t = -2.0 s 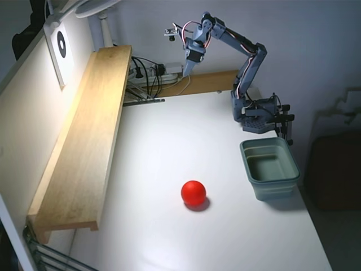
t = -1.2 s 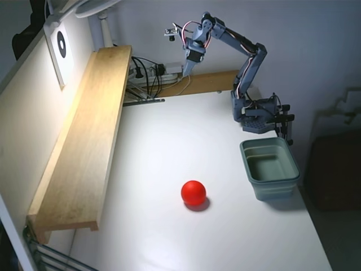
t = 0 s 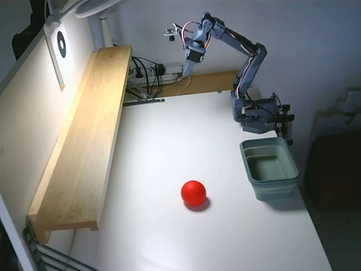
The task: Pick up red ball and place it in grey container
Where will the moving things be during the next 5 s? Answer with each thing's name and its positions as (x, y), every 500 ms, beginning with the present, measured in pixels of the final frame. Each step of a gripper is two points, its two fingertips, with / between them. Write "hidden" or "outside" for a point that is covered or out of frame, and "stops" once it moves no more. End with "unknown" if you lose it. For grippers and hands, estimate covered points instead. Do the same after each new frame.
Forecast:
gripper: (183, 76)/(183, 76) (184, 82)/(184, 82) (195, 95)/(199, 97) (220, 102)/(246, 106) (207, 98)/(229, 105) (205, 98)/(226, 105) (198, 111)/(219, 119) (190, 119)/(210, 128) (195, 124)/(217, 132) (198, 127)/(222, 135) (196, 130)/(219, 138)

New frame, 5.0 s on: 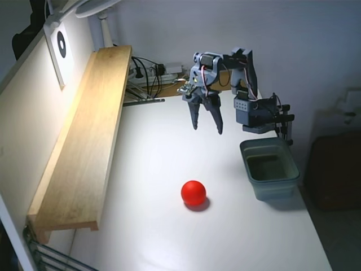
gripper: (196, 130)/(219, 138) (192, 137)/(215, 145) (191, 148)/(215, 156) (193, 160)/(216, 168) (199, 165)/(223, 173) (198, 165)/(222, 173) (193, 167)/(218, 175) (188, 168)/(213, 176) (189, 172)/(214, 180) stops

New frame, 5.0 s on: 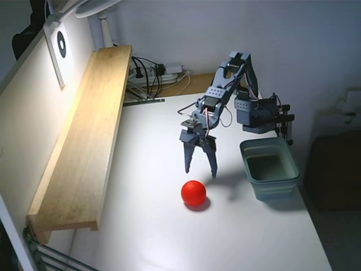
red ball: (193, 193) (193, 193) (193, 193) (193, 193) (193, 193) (193, 193) (193, 193) (192, 193) (191, 193) (189, 185) (187, 178)
gripper: (187, 173)/(212, 181) (182, 180)/(208, 189) (178, 186)/(203, 195) (177, 186)/(202, 195) (176, 186)/(202, 196) (178, 192)/(203, 202) (179, 195)/(204, 205) (179, 197)/(196, 203) (179, 197)/(195, 203) (179, 195)/(196, 202) (176, 178)/(193, 184)

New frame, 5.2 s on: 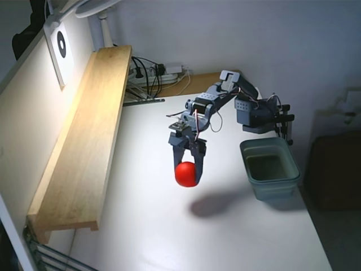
red ball: (187, 174) (189, 172) (191, 170) (198, 158) (206, 141) (213, 133) (240, 135) (260, 143) (267, 158) (268, 164) (269, 168)
gripper: (176, 178)/(193, 184) (176, 179)/(193, 185) (177, 177)/(194, 183) (189, 160)/(206, 165) (195, 146)/(212, 150) (201, 139)/(219, 143) (240, 145)/(262, 145) (250, 145)/(271, 145) (250, 143)/(282, 143) (249, 143)/(281, 143) (229, 142)/(256, 144)

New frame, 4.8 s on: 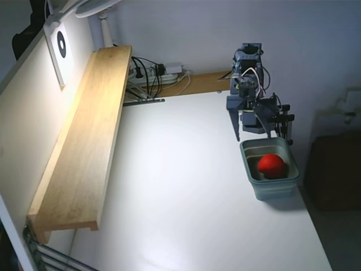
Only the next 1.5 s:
red ball: (271, 166) (266, 172) stops
gripper: (240, 142)/(270, 143) (210, 134)/(231, 138) (185, 117)/(195, 121) (178, 98)/(180, 101)

